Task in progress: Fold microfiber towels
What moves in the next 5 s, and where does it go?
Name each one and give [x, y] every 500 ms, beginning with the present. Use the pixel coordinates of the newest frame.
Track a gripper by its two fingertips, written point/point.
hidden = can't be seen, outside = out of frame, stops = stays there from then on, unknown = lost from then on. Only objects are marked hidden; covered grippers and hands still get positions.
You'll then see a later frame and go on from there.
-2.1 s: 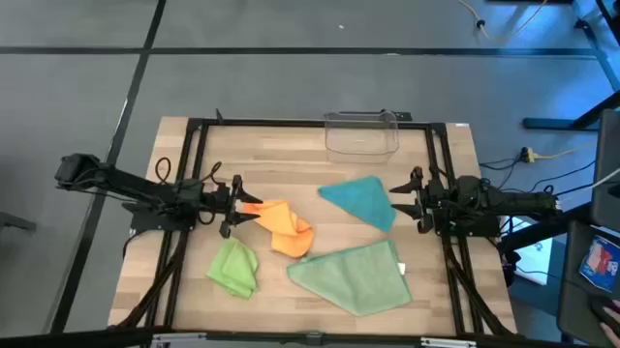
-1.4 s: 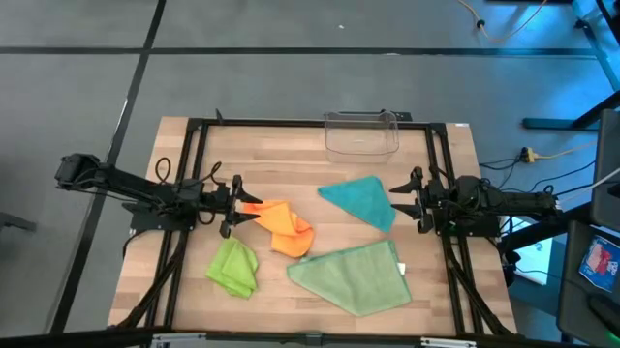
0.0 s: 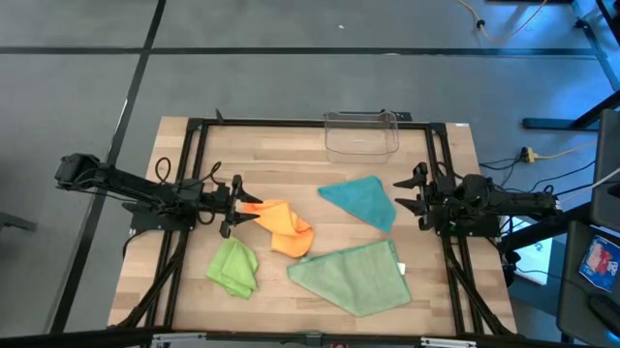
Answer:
teal microfiber towel: [361, 200] [361, 200] [361, 200] [361, 200] [361, 200] [361, 200] [361, 200] [360, 199] [356, 197] [345, 194] [338, 188]
robot's left gripper: [263, 204]/[261, 216] [263, 202]/[261, 214] [263, 199]/[260, 211] [262, 199]/[260, 211] [263, 199]/[260, 211] [263, 192]/[262, 204] [262, 190]/[262, 202] [262, 190]/[262, 202] [260, 186]/[260, 198] [276, 192]/[275, 205] [279, 190]/[278, 202]
robot's right gripper: [395, 200]/[393, 185] [395, 200]/[393, 186] [376, 201]/[376, 190] [357, 203]/[362, 192] [379, 234]/[383, 223] [384, 235]/[389, 223] [384, 229]/[387, 226] [378, 222]/[378, 222] [362, 193]/[362, 193] [351, 172]/[351, 171] [349, 165]/[349, 165]

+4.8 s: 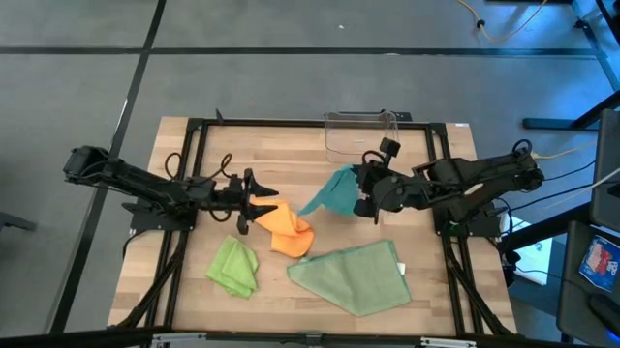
teal microfiber towel: [338, 192] [339, 181] [338, 171] [336, 171] [337, 171] [335, 171] [333, 172] [328, 171] [335, 176] [325, 178] [317, 179]
robot's left gripper: [279, 193]/[279, 206] [298, 196]/[298, 209] [314, 201]/[315, 215] [316, 195]/[319, 208] [316, 196]/[319, 209] [317, 198]/[320, 211] [318, 199]/[321, 212] [317, 194]/[321, 203] [317, 199]/[317, 199] [300, 180]/[300, 180] [290, 161]/[290, 161]
robot's right gripper: [351, 167]/[351, 167] [344, 156]/[344, 155] [345, 147]/[346, 147] [345, 147]/[345, 147] [344, 147]/[344, 146] [340, 149]/[340, 149] [338, 148]/[339, 147] [338, 147]/[338, 147] [344, 151]/[344, 151] [359, 168]/[359, 167] [368, 170]/[368, 169]

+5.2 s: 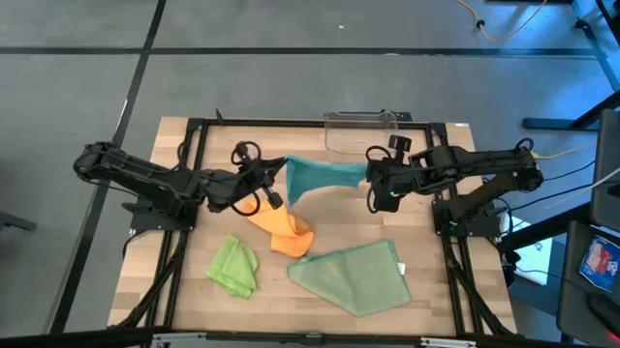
teal microfiber towel: [318, 176] [325, 193] [323, 188] [341, 192] [360, 196] [359, 213] [353, 225] [343, 210] [335, 203] [334, 201] [334, 209]
robot's left gripper: [288, 159]/[288, 159] [288, 164]/[288, 164] [290, 167]/[290, 167] [305, 184]/[305, 184] [329, 186]/[329, 186] [330, 206]/[330, 206] [325, 203]/[325, 203] [313, 181]/[313, 181] [305, 164]/[305, 164] [305, 178]/[305, 178] [304, 200]/[304, 200]
robot's right gripper: [375, 171]/[375, 170] [366, 199]/[366, 198] [367, 200]/[367, 199] [388, 197]/[388, 196] [400, 195]/[400, 195] [413, 209]/[413, 209] [404, 203]/[404, 203] [373, 187]/[373, 187] [377, 167]/[377, 167] [372, 179]/[372, 179] [375, 193]/[375, 193]

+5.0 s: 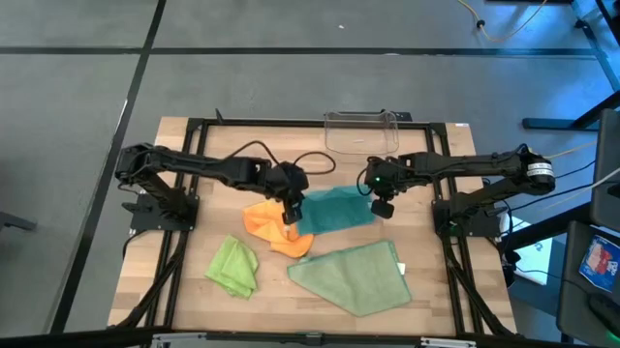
robot's left gripper: [304, 200]/[304, 200] [305, 219]/[305, 219] [306, 229]/[306, 229] [301, 229]/[303, 234] [299, 208]/[301, 213] [295, 204]/[297, 209] [293, 202]/[295, 206] [293, 208]/[293, 209] stops
robot's right gripper: [375, 193]/[375, 193] [382, 212]/[382, 212] [378, 218]/[378, 218] [381, 226]/[382, 220] [376, 210]/[378, 203] [372, 199]/[374, 192] [369, 198]/[371, 191] [368, 194]/[368, 192] [368, 197]/[370, 191] [368, 198]/[370, 190] [370, 193]/[370, 192]

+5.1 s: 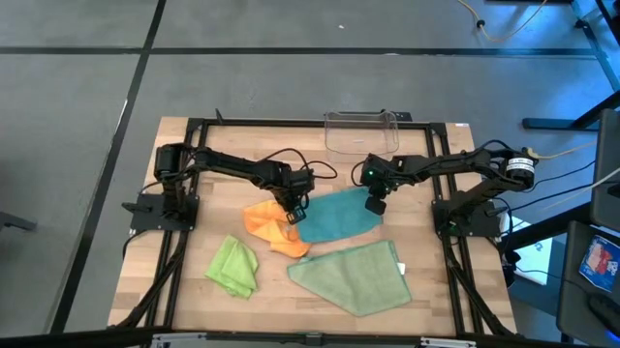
teal microfiber towel: [336, 214] [335, 212] [333, 209] [331, 207] [329, 205] [330, 205] [330, 205] [331, 204] [336, 201] [341, 197] [346, 194]
robot's left gripper: [295, 206]/[295, 206] [296, 201]/[296, 201] [289, 199]/[290, 200] [284, 191]/[286, 194] [284, 192]/[286, 196] [284, 191]/[286, 195] [285, 190]/[287, 194] [285, 189]/[287, 193] [286, 189]/[287, 192] [301, 192]/[302, 196] [318, 189]/[319, 196]
robot's right gripper: [370, 193]/[370, 192] [366, 189]/[366, 189] [366, 182]/[367, 179] [362, 193]/[364, 184] [346, 227]/[345, 217] [324, 233]/[322, 222] [310, 227]/[309, 216] [311, 216]/[311, 213] [321, 200]/[321, 200] [350, 185]/[350, 185] [353, 183]/[353, 183]

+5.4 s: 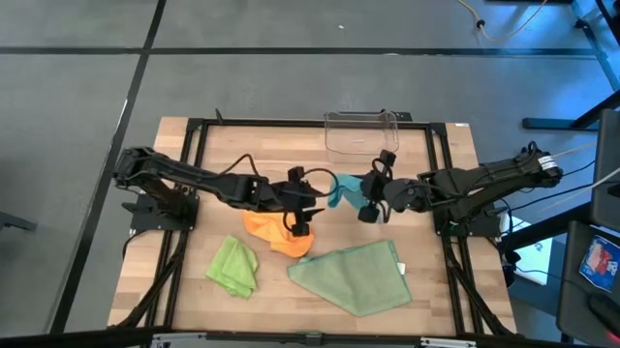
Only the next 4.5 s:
teal microfiber towel: [350, 191] [349, 191] [348, 191] [347, 190] [344, 190] [342, 190] [342, 191] [339, 194] [335, 197] [330, 199]
robot's left gripper: [323, 195]/[324, 209] [329, 191]/[331, 205] [327, 191]/[329, 205] [330, 189]/[334, 202] [325, 179]/[331, 192] [319, 176]/[327, 188] [318, 174]/[326, 185] [322, 182]/[326, 189] [324, 188]/[324, 188] [325, 189]/[325, 189]
robot's right gripper: [350, 178]/[350, 177] [348, 176]/[348, 176] [347, 176]/[348, 176] [346, 175]/[346, 175] [347, 176]/[347, 176] [348, 177]/[348, 176] [348, 180]/[348, 180] [349, 180]/[349, 180] [349, 182]/[350, 179] [346, 196]/[346, 191]

